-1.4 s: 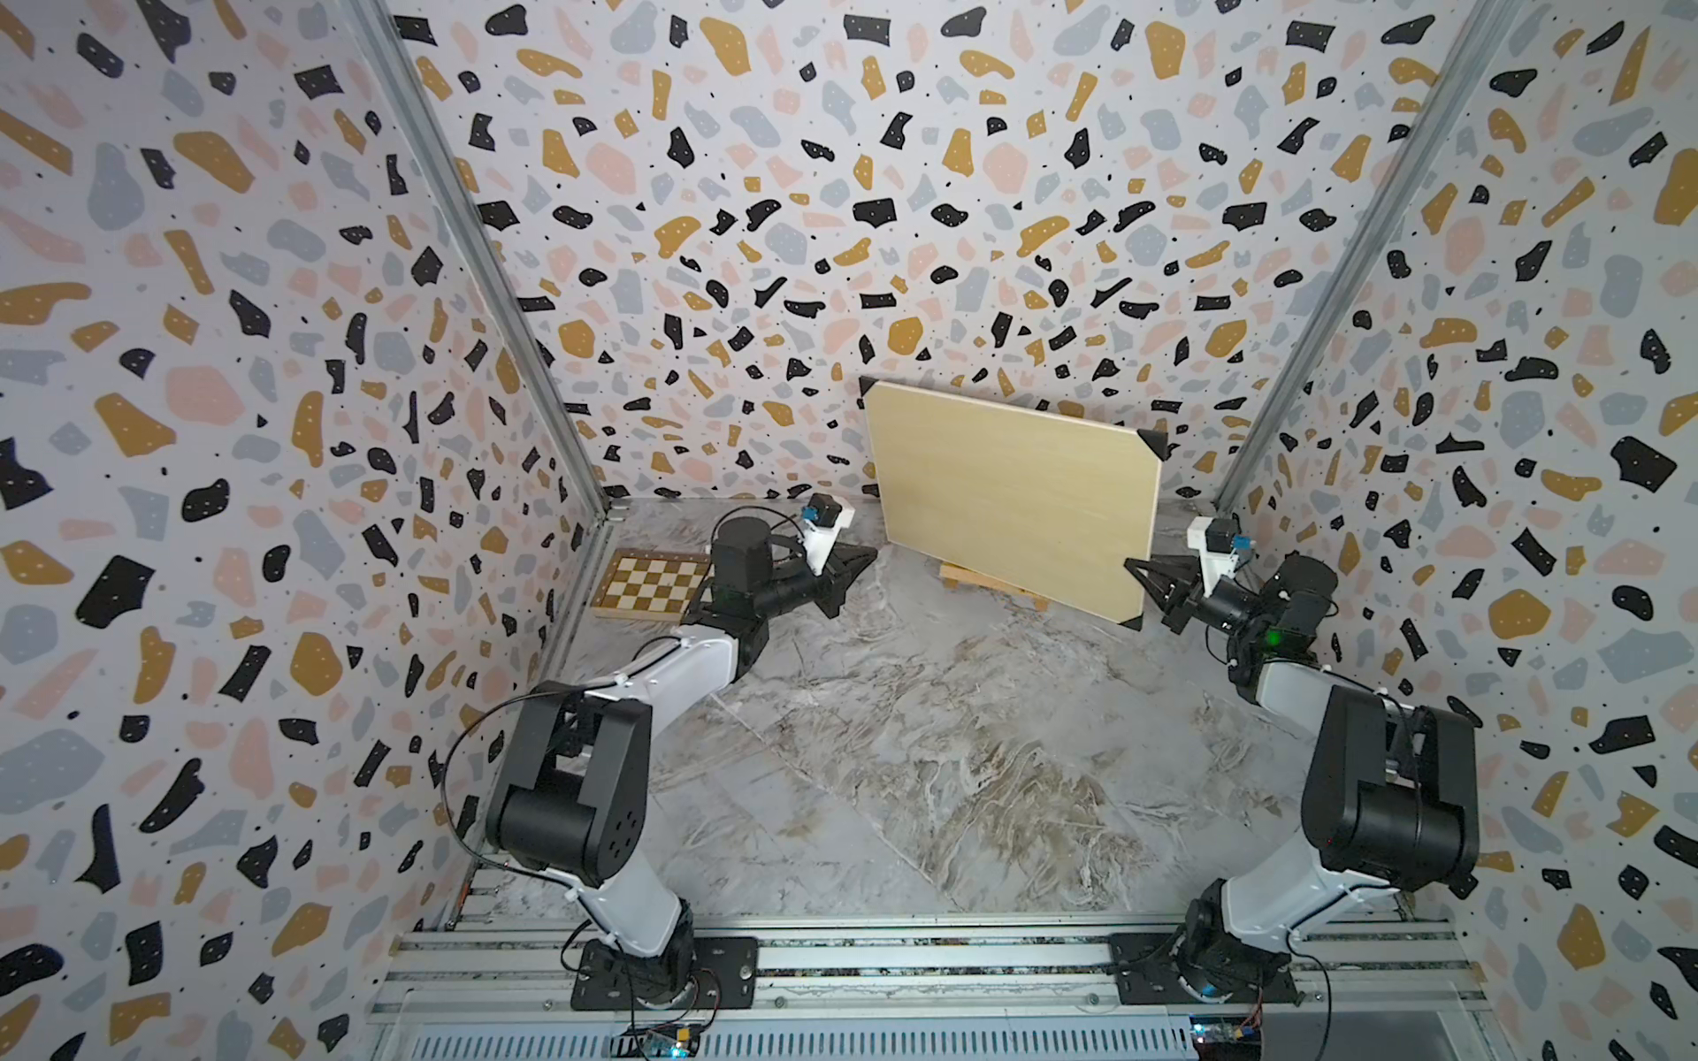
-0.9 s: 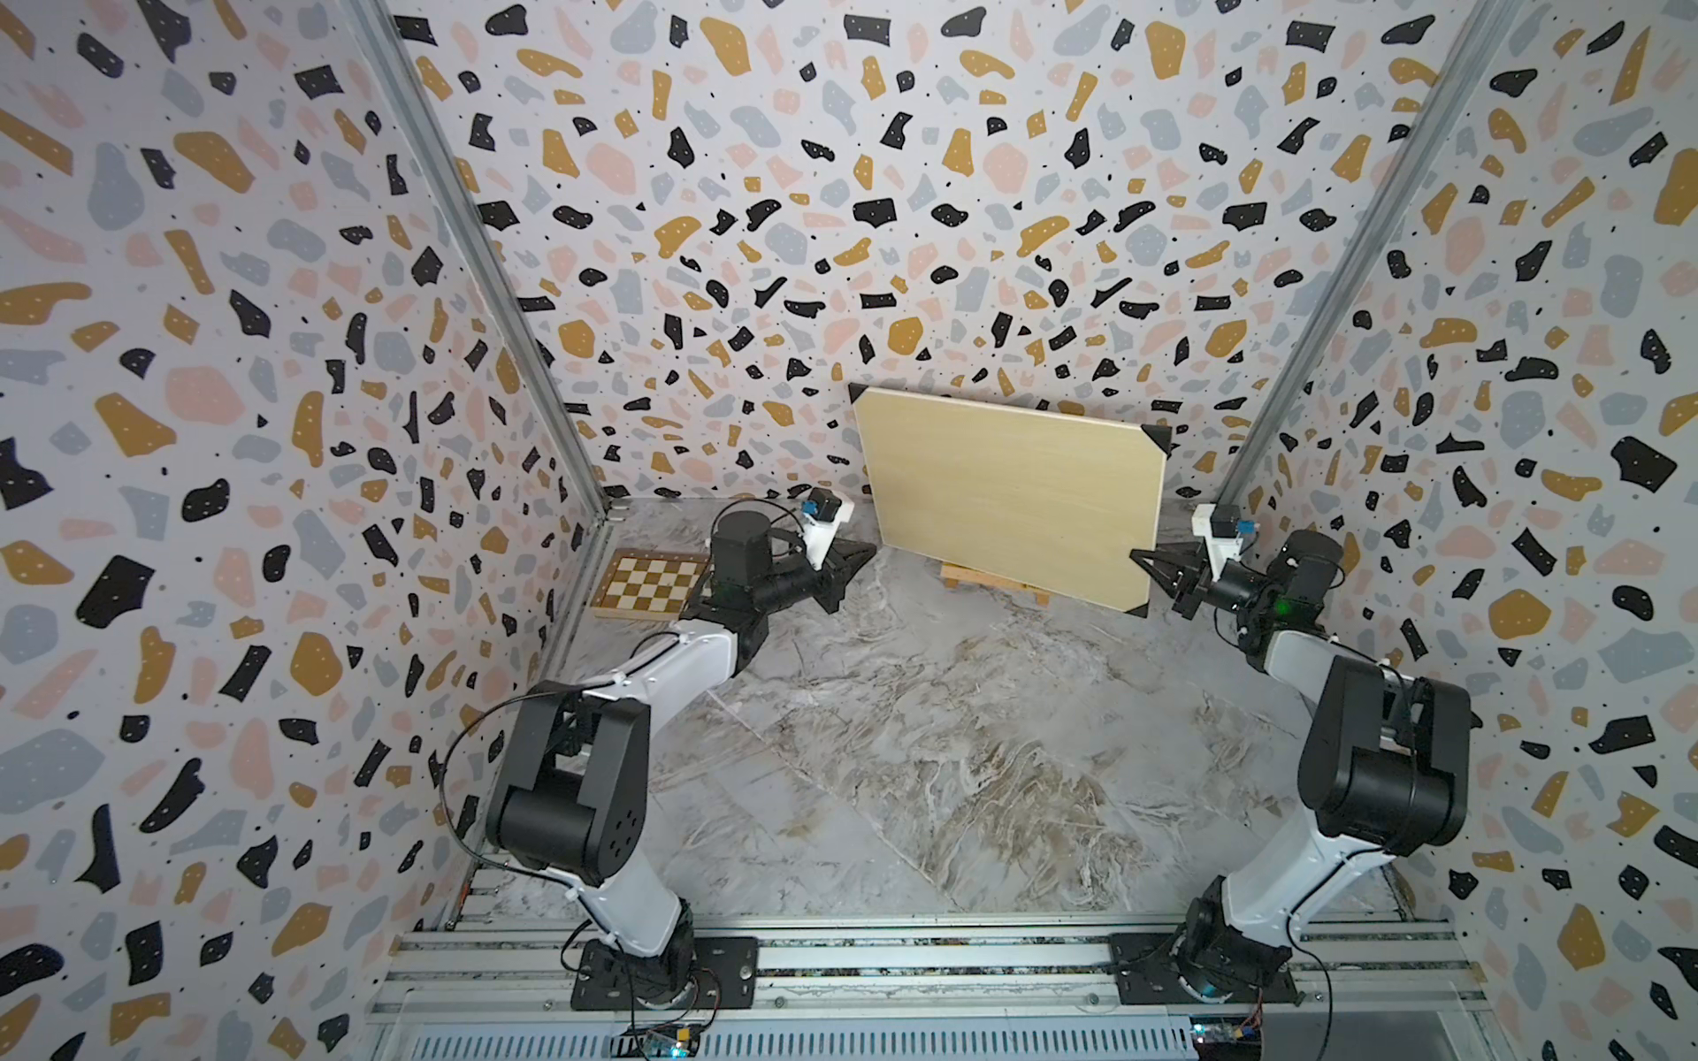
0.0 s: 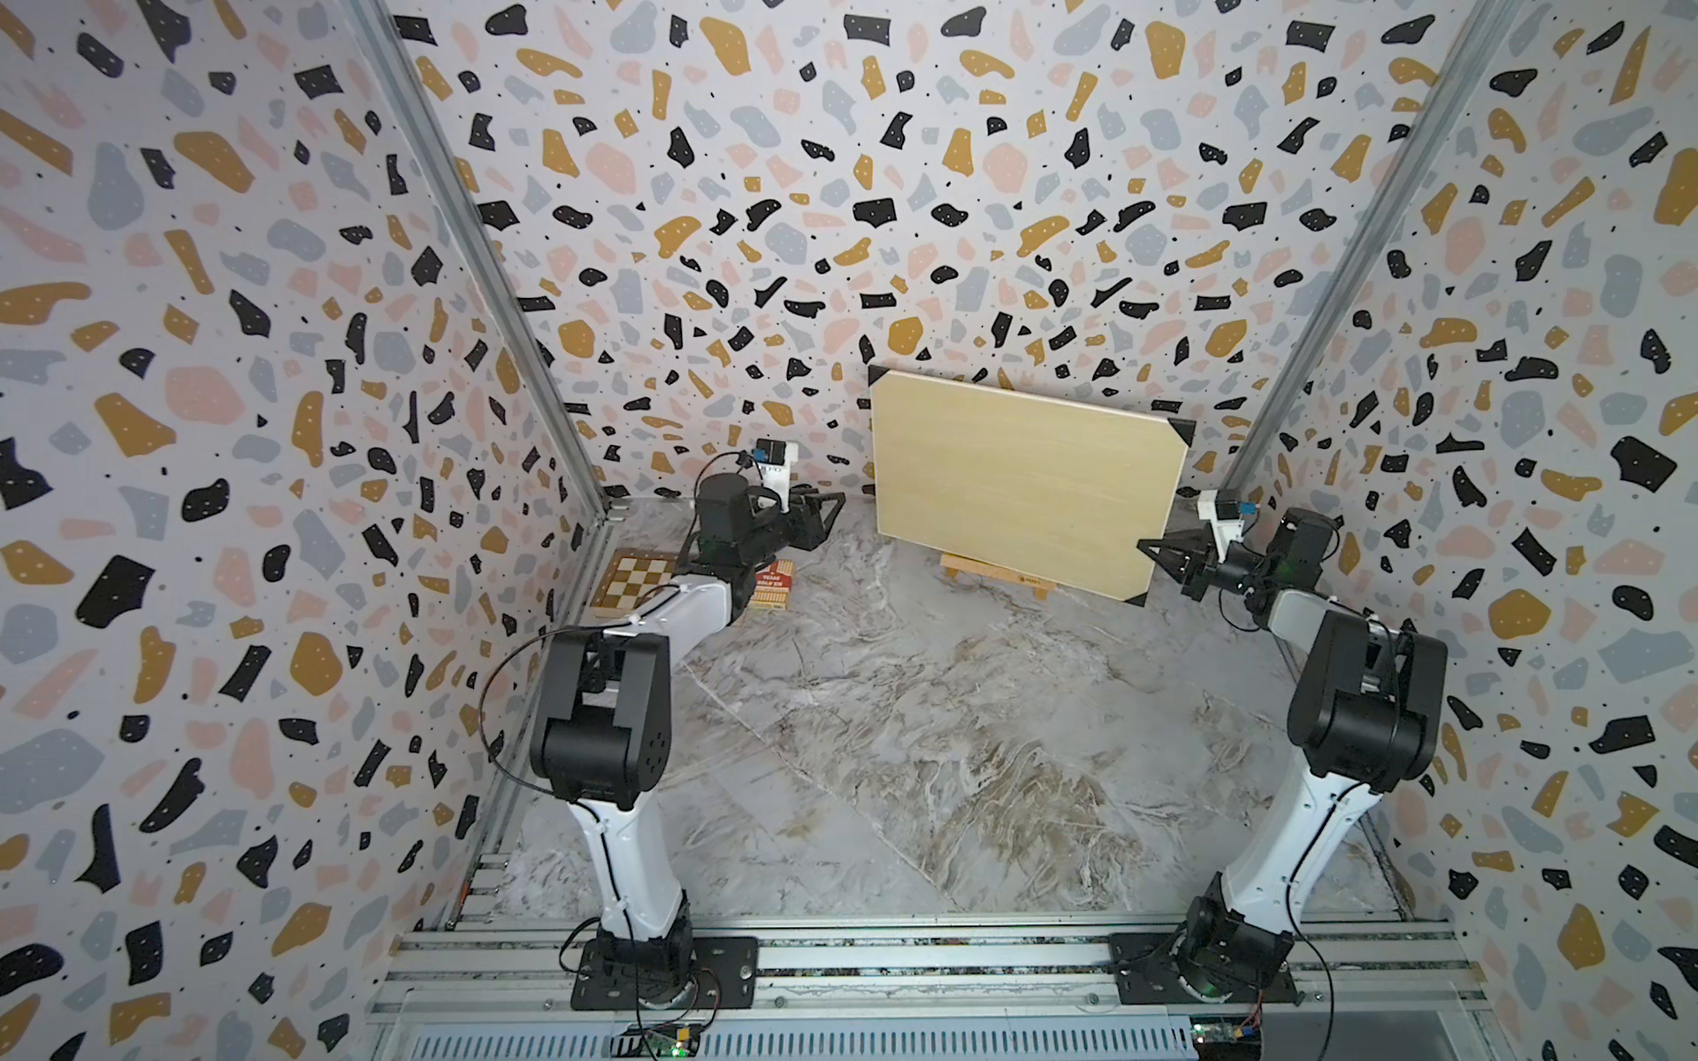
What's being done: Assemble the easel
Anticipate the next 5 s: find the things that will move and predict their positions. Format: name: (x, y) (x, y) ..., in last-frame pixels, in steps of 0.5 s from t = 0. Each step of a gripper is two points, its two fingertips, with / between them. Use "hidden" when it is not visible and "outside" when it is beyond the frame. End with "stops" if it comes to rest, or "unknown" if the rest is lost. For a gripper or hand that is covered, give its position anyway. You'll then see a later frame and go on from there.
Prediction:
robot's left gripper: (821, 492)/(845, 497) (821, 486)/(847, 492) (820, 487)/(848, 492) (821, 493)/(849, 498) (822, 495)/(850, 500) (822, 496)/(851, 502) (816, 484)/(850, 492) (727, 566)/(790, 565) (641, 697)/(711, 684) (669, 668)/(735, 664) (670, 663)/(736, 659)
robot's right gripper: (1142, 542)/(1143, 538) (1141, 548)/(1142, 545) (1140, 551)/(1141, 547) (1140, 557)/(1144, 546) (1137, 562)/(1140, 555) (1132, 574)/(1140, 555) (1143, 580)/(1169, 540) (1129, 568)/(1198, 549) (1112, 679)/(1180, 673) (1101, 673)/(1164, 662) (1095, 654)/(1159, 646)

